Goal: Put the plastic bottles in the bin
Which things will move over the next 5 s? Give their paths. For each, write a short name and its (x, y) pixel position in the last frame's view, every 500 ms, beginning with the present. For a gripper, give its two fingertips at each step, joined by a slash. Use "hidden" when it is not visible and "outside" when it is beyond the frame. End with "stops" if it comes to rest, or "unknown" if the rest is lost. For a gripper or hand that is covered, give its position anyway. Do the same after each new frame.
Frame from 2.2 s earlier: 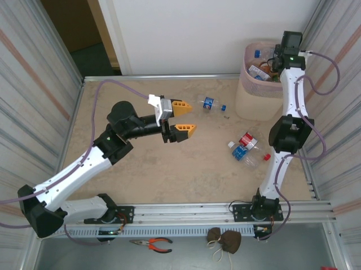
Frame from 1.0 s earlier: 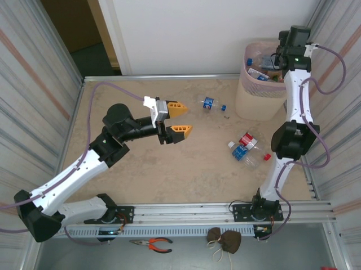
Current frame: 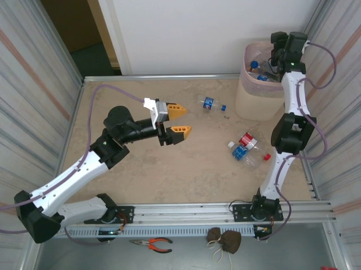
blue-label bottle with white cap: (243, 155) (243, 155) (243, 155) (243, 155) (243, 155) (243, 155) (242, 156) (236, 150) (236, 129) (256, 96) (278, 62)
robot's left gripper: (186, 112)/(191, 128) (185, 111)/(191, 127) (186, 112)/(193, 123) (178, 108)/(187, 116) (178, 109)/(186, 116) (176, 110)/(184, 117) (174, 112)/(183, 118) (172, 112)/(180, 118) (172, 112)/(180, 119) (171, 112)/(180, 118) (166, 108)/(174, 114)
robot's right gripper: (274, 37)/(275, 53) (262, 51)/(273, 61) (229, 99)/(245, 94) (216, 134)/(228, 124) (222, 146)/(230, 139) (227, 149)/(234, 142) (228, 147)/(232, 143) (222, 139)/(226, 136) (225, 111)/(230, 109) (257, 74)/(263, 74) (291, 31)/(298, 31)

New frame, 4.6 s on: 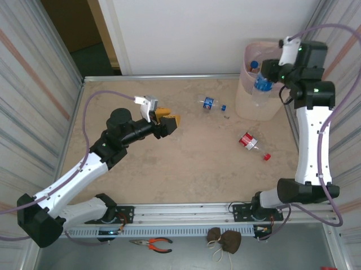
clear bottle with blue cap and pale label: (266, 67) (266, 67) (266, 67) (267, 69) (268, 70) (271, 71) stops
blue-label bottle with white cap: (262, 88) (282, 56) (279, 65) (279, 68) (283, 68) (285, 67) (284, 64) (283, 61) stops
robot's left gripper: (171, 111)/(179, 118) (165, 108)/(174, 114) (166, 109)/(175, 114) (166, 108)/(175, 114) (166, 108)/(174, 113) (165, 106)/(174, 111) (166, 103)/(175, 108) stops
robot's right gripper: (266, 64)/(272, 64) (292, 30)/(299, 31) (285, 44)/(291, 45) (281, 47)/(287, 48) (285, 47)/(291, 48) (291, 45)/(298, 44) (293, 39)/(300, 38) (285, 46)/(298, 44) (288, 47)/(300, 46) (302, 45)/(317, 52) (287, 44)/(299, 51)

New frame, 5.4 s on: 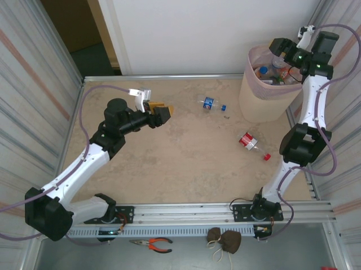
blue-label bottle with white cap: (280, 60) (280, 60) (279, 67) stops
small Pepsi bottle with blue cap: (211, 104) (211, 104) (211, 104) (211, 104) (211, 104) (211, 104) (211, 107) (210, 106) (217, 91) (247, 69) (266, 56)
robot's right gripper: (271, 44)/(280, 49) (274, 40)/(283, 45) (263, 59)/(270, 64) (252, 48)/(262, 50) (209, 85)/(219, 78) (199, 100)/(207, 91) (199, 107)/(206, 100) (200, 108)/(206, 102) (199, 88)/(206, 82) (221, 59)/(230, 56) (265, 40)/(274, 43)

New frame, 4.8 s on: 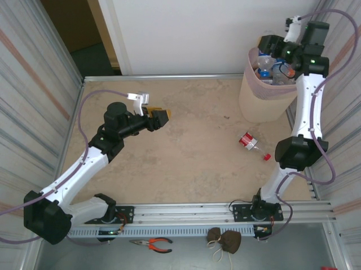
small Pepsi bottle with blue cap: (266, 55) (267, 56) (260, 68) stops
red-label bottle with red cap: (252, 144) (252, 144) (252, 144) (252, 144) (252, 144) (252, 144) (252, 144) (251, 144) (251, 145) (247, 143) (246, 122)
robot's right gripper: (259, 41)/(268, 43) (263, 44)/(271, 47) (252, 59)/(259, 61) (252, 59)/(264, 62) (255, 59)/(266, 61) (238, 96)/(252, 91) (233, 135)/(245, 126) (237, 142)/(249, 133) (238, 143)/(247, 137) (235, 140)/(243, 135) (234, 115)/(243, 112)

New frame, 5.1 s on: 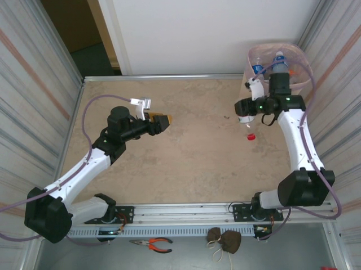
red-label bottle with red cap: (246, 117) (268, 81) (287, 50) (274, 63) (271, 69) stops
robot's left gripper: (164, 116)/(171, 118) (164, 116)/(171, 118) (163, 116)/(171, 118) (163, 116)/(171, 117) (162, 115)/(170, 117) (161, 114)/(169, 116) (161, 114)/(169, 117) (160, 115)/(168, 117) (140, 116)/(153, 117) (117, 123)/(135, 122) (113, 134)/(132, 135)
robot's right gripper: (236, 107)/(245, 105) (269, 58)/(279, 57) (289, 32)/(298, 34) (272, 50)/(281, 52) (264, 55)/(277, 57) (267, 50)/(279, 50) (265, 60)/(273, 60) (267, 58)/(277, 58) (265, 81)/(281, 82) (253, 118)/(273, 120) (245, 129)/(264, 130)

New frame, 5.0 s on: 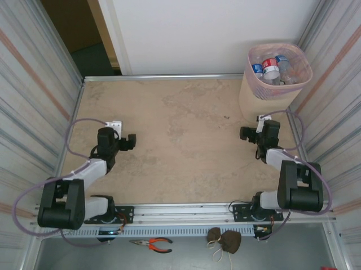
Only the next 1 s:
robot's left gripper: (113, 134)/(132, 135) (115, 126)/(133, 129) (117, 125)/(134, 129)
robot's right gripper: (245, 128)/(264, 130) (245, 125)/(263, 127) (240, 124)/(258, 126)

